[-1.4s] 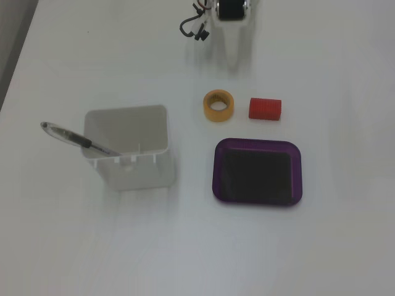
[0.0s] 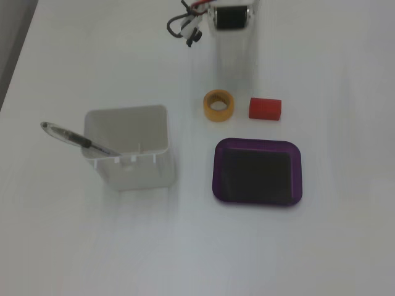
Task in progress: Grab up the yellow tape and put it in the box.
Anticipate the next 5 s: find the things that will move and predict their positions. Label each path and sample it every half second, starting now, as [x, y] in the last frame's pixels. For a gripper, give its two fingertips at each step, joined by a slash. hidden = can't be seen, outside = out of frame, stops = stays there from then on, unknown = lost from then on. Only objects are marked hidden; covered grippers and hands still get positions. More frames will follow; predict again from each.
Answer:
yellow tape roll: [218, 105] [218, 105] [223, 102] [242, 97] [274, 105] [273, 130] [260, 148] [252, 163] [251, 168] stops
gripper: [227, 61]/[228, 66] [225, 79]/[227, 93] [225, 82]/[226, 95] [227, 76]/[227, 76] [287, 60]/[287, 60] [264, 124]/[264, 125] [251, 145]/[251, 145] [251, 147]/[251, 148] [239, 138]/[242, 146] [243, 23]/[246, 26] [236, 22]/[239, 25]

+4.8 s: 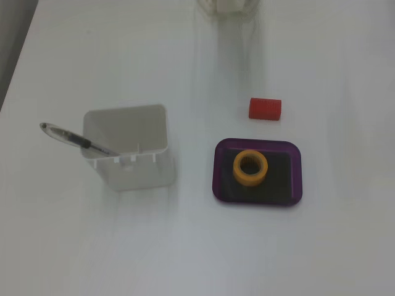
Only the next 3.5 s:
gripper: [238, 3]/[241, 7] [235, 45]/[237, 46] [233, 58]/[235, 61] stops

